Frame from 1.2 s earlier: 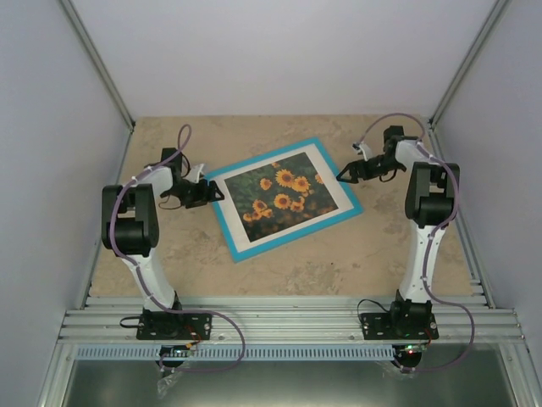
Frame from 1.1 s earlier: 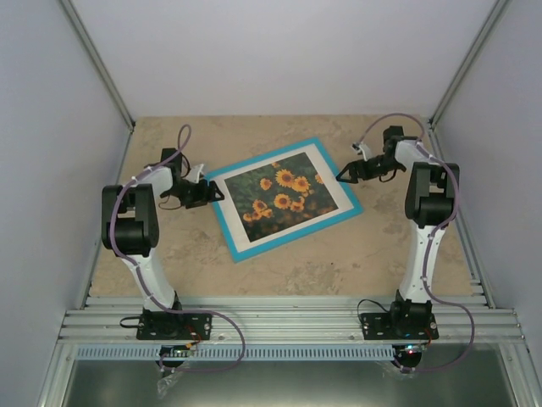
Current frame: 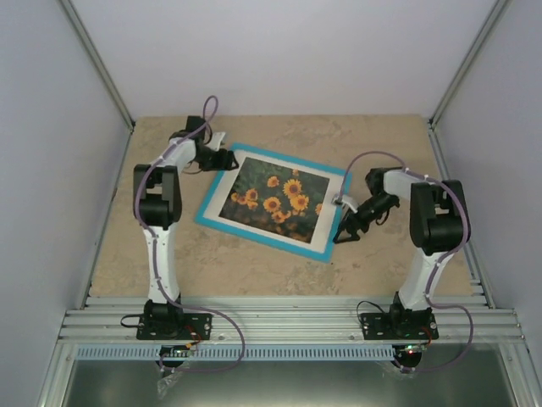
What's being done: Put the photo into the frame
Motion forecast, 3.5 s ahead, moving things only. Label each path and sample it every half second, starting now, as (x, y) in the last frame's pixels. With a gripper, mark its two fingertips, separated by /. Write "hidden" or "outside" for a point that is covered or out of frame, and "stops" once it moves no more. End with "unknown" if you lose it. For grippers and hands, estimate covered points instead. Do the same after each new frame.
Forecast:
blue picture frame with sunflower photo: (276, 197) (274, 200) (274, 200) (273, 202) (273, 210) (272, 218) stops
robot's left gripper: (222, 167)/(239, 167) (187, 166)/(209, 160) (187, 218)/(207, 207) (203, 204)/(217, 193) (217, 185)/(231, 178) (223, 183)/(237, 177) (186, 169)/(207, 162) (130, 132)/(158, 129)
robot's right gripper: (334, 242)/(339, 231) (334, 224)/(337, 211) (320, 175)/(331, 164) (320, 199)/(328, 191) (324, 236)/(330, 231) (322, 239)/(328, 235) (333, 203)/(343, 195) (369, 156)/(385, 142)

